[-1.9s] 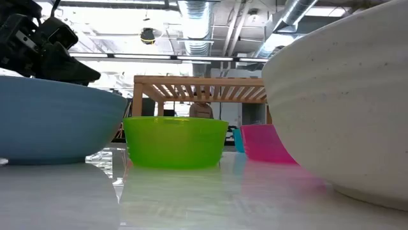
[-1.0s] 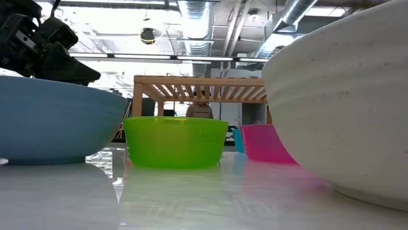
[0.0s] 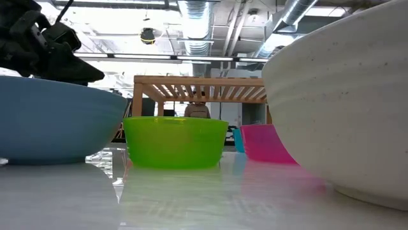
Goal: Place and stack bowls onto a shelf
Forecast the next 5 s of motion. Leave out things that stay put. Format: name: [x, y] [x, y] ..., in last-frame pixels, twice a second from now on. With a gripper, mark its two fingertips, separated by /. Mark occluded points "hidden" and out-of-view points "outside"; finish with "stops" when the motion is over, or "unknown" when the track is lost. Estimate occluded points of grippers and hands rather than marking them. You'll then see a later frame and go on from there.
robot's left gripper: [102, 75]/[102, 75] [105, 74]/[105, 74] [110, 76]/[110, 76] [114, 69]/[114, 69] [111, 10]/[108, 1] outside [112, 45]/[82, 33] [153, 100]/[129, 100] [145, 85]/[121, 80] [104, 95]/[85, 83] [78, 125]/[60, 120]
robot's right gripper: [326, 73]/[323, 76] [326, 73]/[323, 76] [326, 73]/[323, 76] [324, 62]/[323, 68] [323, 46]/[321, 53] [320, 55]/[318, 63] [320, 56]/[318, 65] [319, 62]/[318, 71] [319, 64]/[318, 73] [319, 69]/[318, 78] [319, 72]/[318, 81]

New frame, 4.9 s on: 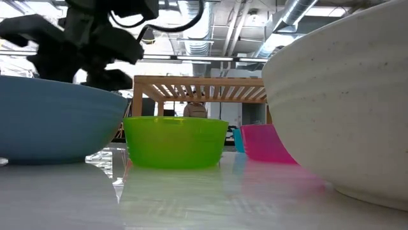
blue-gray bowl: [38, 118] [37, 79] [136, 25] [199, 28] [207, 58] [208, 69] [210, 71] [214, 69] [214, 71] stops
robot's left gripper: [84, 123]/[60, 117] [74, 110]/[74, 110] [155, 24]/[155, 24] [186, 44]/[186, 44] [193, 71]/[193, 71] [190, 75]/[190, 75] [193, 79]/[193, 79] [196, 78]/[196, 78] [194, 79]/[198, 77] [195, 75]/[204, 70] [176, 51]/[184, 44]

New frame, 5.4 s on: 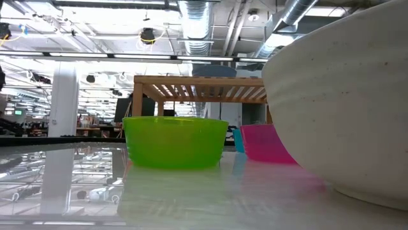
pale pink bowl: hidden hidden hidden hidden hidden hidden [66, 16] [160, 19] [176, 32] [193, 46] [209, 60]
robot's left gripper: outside outside outside outside outside outside outside outside [200, 1]/[200, 1] [205, 33]/[205, 33] [199, 61]/[199, 61]

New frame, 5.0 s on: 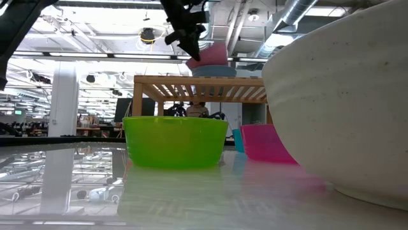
pale pink bowl: [209, 60] [212, 60] [212, 60] [214, 65] [215, 67] stops
robot's left gripper: [199, 61]/[199, 61] [201, 63]/[201, 63] [201, 62]/[201, 62] [206, 59]/[203, 61] [208, 51]/[207, 53] [208, 55]/[208, 55] [204, 33]/[204, 33] [202, 50]/[202, 50] [202, 58]/[202, 58] [193, 22]/[193, 21] [199, 9]/[185, 2]

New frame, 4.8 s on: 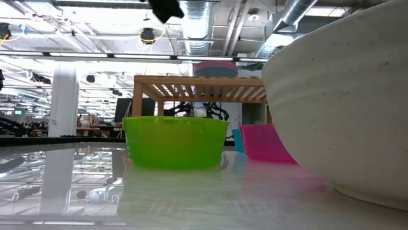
speckled cream bowl: [392, 109] [392, 109] [392, 109] [394, 109] [393, 95] [361, 45] [289, 1] [229, 9] [221, 28] [219, 41] [217, 54]
robot's left gripper: [185, 13]/[179, 4] [224, 6]/[206, 4] outside/[245, 11] [297, 13]/[251, 49] [289, 90]/[266, 107] [289, 43]/[289, 43] outside [217, 2]/[217, 2] [212, 29]/[212, 29] [205, 50]/[205, 50] [208, 55]/[208, 55]

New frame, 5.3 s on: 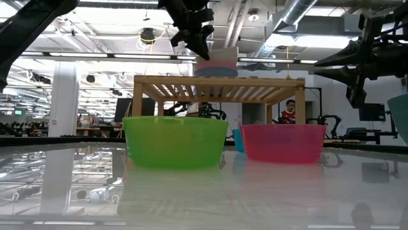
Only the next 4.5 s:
robot's left gripper: [209, 60]/[209, 60] [208, 61]/[208, 61] [209, 55]/[207, 56] [207, 47]/[206, 47] [217, 54]/[217, 54] outside outside [197, 12]/[197, 12] [205, 44]/[205, 44] [202, 49]/[202, 49]

